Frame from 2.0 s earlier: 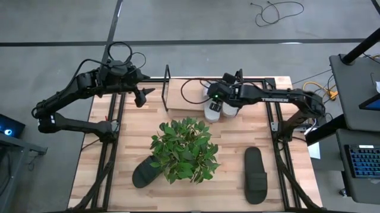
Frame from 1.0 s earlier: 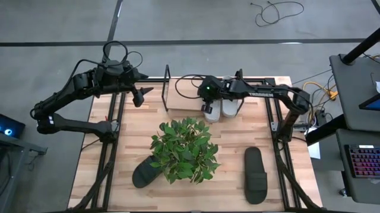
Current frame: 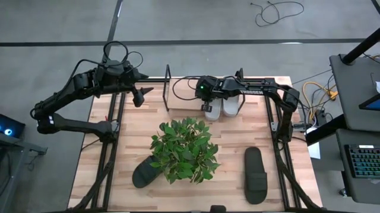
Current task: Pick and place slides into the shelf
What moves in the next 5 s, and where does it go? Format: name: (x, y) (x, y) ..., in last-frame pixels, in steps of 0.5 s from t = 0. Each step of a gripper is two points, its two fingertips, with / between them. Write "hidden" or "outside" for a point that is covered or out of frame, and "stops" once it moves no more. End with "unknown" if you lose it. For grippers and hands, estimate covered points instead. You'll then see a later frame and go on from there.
robot's left gripper: (148, 77)/(152, 87) (147, 78)/(152, 88) (151, 75)/(155, 85) (156, 73)/(159, 84) (153, 74)/(155, 86) (148, 98)/(149, 109) (144, 103)/(143, 115) stops
robot's right gripper: (202, 95)/(202, 95) (203, 91)/(203, 91) (222, 83)/(222, 83) (242, 99)/(242, 99) (240, 121)/(240, 121) (235, 134)/(235, 134) (235, 135)/(235, 135) (235, 148)/(234, 144) (248, 162)/(246, 156) (255, 172)/(254, 166) (254, 177)/(253, 172)

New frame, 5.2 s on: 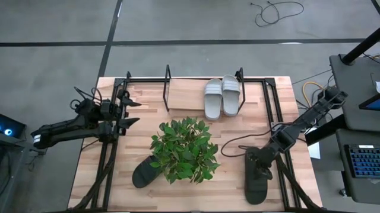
black slide sandal: (256, 176) (256, 177) (256, 177) (253, 160) (248, 139) (244, 118) (250, 105) (252, 91) (247, 88) (234, 83) (227, 77)
robot's left gripper: (146, 105)/(144, 118) (146, 106)/(144, 118) (146, 106)/(144, 118) (146, 106)/(144, 118) (145, 105)/(144, 117) (145, 105)/(143, 117) (144, 104)/(143, 117) (145, 97)/(145, 110) (156, 79)/(156, 94) (181, 73)/(179, 88) (182, 72)/(180, 87)
robot's right gripper: (255, 180)/(254, 175) (256, 179)/(255, 175) (255, 180)/(254, 177) (248, 176)/(248, 176) (240, 164)/(240, 164) (234, 128)/(235, 128) (242, 112)/(242, 112) (247, 101)/(247, 101) (244, 98)/(244, 98) (227, 97)/(227, 97) (221, 89)/(221, 89)

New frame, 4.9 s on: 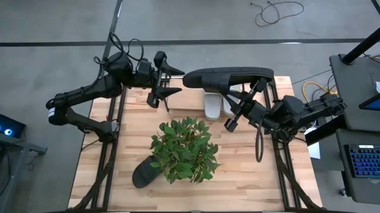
black slide sandal: (228, 78) (221, 70) (218, 73) (213, 75) (200, 74) (186, 76) (187, 80) (188, 82) (188, 83) (189, 82) (193, 81)
robot's left gripper: (183, 73)/(180, 87) (187, 70)/(185, 84) (190, 71)/(189, 84) (189, 74)/(189, 75) (175, 69)/(175, 70) (163, 67)/(163, 68) (166, 72)/(166, 73) (165, 73)/(164, 74) (166, 73)/(166, 74) stops
robot's right gripper: (222, 90)/(222, 90) (216, 83)/(216, 83) (210, 88)/(210, 88) (210, 89)/(211, 88) (220, 96)/(223, 91) (230, 125)/(234, 119) (224, 131)/(225, 128) (233, 108)/(238, 101) (239, 93)/(242, 86) (228, 99)/(233, 87) (216, 93)/(220, 83)

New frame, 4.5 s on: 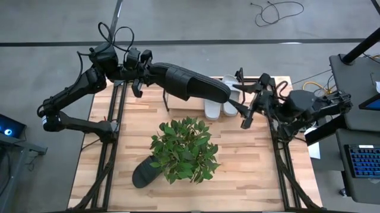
black slide sandal: (189, 82) (194, 81) (198, 79) (210, 66) (210, 60) (205, 55) (202, 55) (201, 57) stops
robot's left gripper: (167, 72)/(167, 73) (169, 72)/(169, 73) (169, 71)/(168, 75) (158, 69)/(157, 76) (156, 67)/(159, 74) (166, 64)/(169, 69) (171, 60)/(174, 63) (171, 59)/(173, 59) (171, 58)/(172, 58) stops
robot's right gripper: (227, 98)/(232, 86) (216, 93)/(220, 83) (217, 87)/(219, 84) (233, 75)/(235, 73) (231, 72)/(233, 70) (223, 71)/(224, 69) (222, 70)/(223, 69) (221, 72)/(222, 71) (221, 74)/(221, 73) (221, 75)/(221, 74) (218, 79)/(218, 77)

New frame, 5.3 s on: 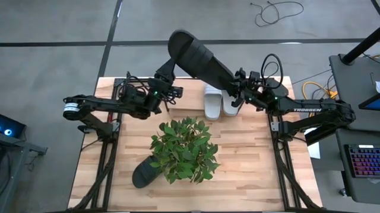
black slide sandal: (201, 60) (195, 69) (188, 68) (181, 66) (178, 70) stops
robot's left gripper: (172, 55)/(173, 55) (171, 54)/(172, 54) (168, 50)/(168, 51) (159, 49)/(159, 50) (163, 65)/(163, 66) (163, 63)/(164, 64) stops
robot's right gripper: (216, 82)/(216, 80) (214, 87)/(214, 85) (217, 86)/(217, 80) (227, 92)/(227, 84) (229, 96)/(229, 87) (227, 107)/(229, 96) (218, 100)/(220, 89) (210, 90)/(210, 80) (200, 85)/(200, 75) (195, 81)/(194, 71) (194, 80)/(193, 78)

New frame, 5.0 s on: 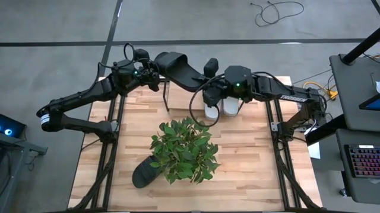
black slide sandal: (179, 71) (184, 63) (203, 42) (219, 34) (204, 49) (196, 59) (197, 65) (193, 60) (184, 48) (176, 36) (173, 25)
robot's left gripper: (163, 62)/(163, 63) (158, 52)/(162, 60) (140, 44)/(149, 54) (141, 44)/(150, 55) (141, 45)/(150, 56) (138, 44)/(147, 55) (152, 56)/(158, 68) (158, 60)/(163, 73) (163, 69)/(164, 72) (159, 60)/(159, 61) (150, 46)/(151, 47)
robot's right gripper: (194, 80)/(193, 78) (197, 73)/(197, 71) (214, 54)/(215, 51) (226, 46)/(226, 44) (218, 59)/(217, 57) (211, 72)/(211, 70) (217, 73)/(217, 70) (213, 75)/(212, 72) (211, 74)/(211, 71) (215, 61)/(216, 51) (221, 41)/(225, 31)

